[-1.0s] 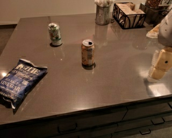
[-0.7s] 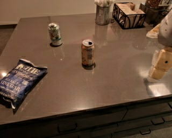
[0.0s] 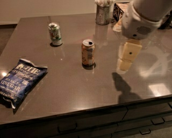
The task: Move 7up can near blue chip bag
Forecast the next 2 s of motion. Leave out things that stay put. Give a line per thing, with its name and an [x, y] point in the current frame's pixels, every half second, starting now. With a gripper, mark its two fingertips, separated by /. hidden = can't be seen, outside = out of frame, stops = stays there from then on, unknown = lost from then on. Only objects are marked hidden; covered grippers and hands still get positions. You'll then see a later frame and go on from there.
robot gripper with beige fingers: [121, 72]/[114, 29] [94, 72]/[88, 30] [69, 75]/[65, 33] [55, 81]/[53, 39] [45, 88]/[44, 45]

